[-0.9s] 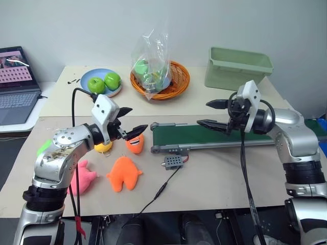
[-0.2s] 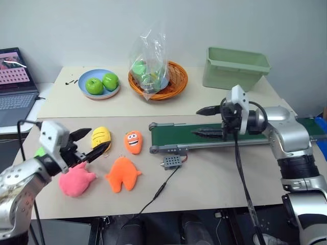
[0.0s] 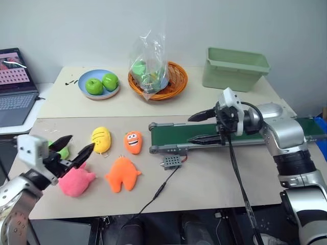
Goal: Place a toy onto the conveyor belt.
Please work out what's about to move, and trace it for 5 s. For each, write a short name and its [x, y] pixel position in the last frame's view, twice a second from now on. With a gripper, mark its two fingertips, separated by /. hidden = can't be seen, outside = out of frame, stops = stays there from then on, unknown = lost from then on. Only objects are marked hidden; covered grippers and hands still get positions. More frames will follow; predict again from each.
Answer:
green plush toy: [56, 151] [56, 151] [56, 151] [52, 151] [49, 150] [19, 102] [131, 19] [165, 98] [165, 121] [174, 131] [195, 132]
left gripper: [73, 135]/[95, 143] [5, 142]/[13, 138] [8, 164]/[14, 164] [20, 159]/[25, 159] [32, 155]/[36, 153] [7, 103]/[10, 102] [118, 3]/[122, 3] [162, 98]/[164, 98] [167, 121]/[167, 122] [171, 123]/[169, 136] [166, 117]/[167, 139]
right gripper: [188, 120]/[186, 140] [180, 121]/[181, 141] [185, 115]/[184, 135] [190, 113]/[189, 133] [196, 111]/[193, 131] [198, 109]/[195, 130] [198, 108]/[195, 130] [206, 107]/[202, 129] [208, 105]/[201, 126] [210, 104]/[202, 125] [212, 104]/[203, 125]

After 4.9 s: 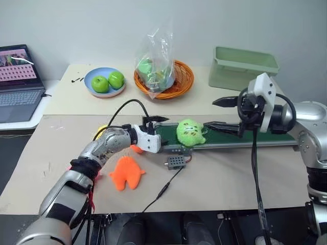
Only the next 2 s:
green plush toy: [190, 133] [213, 131] [242, 131] [268, 130] hidden
left gripper: [170, 119]/[169, 141] [152, 108]/[163, 129] [136, 101]/[152, 118] [128, 100]/[146, 115] [125, 98]/[144, 112]
right gripper: [212, 103]/[203, 124] [212, 105]/[205, 128] [206, 104]/[201, 126] [203, 102]/[198, 123] [201, 106]/[194, 124]

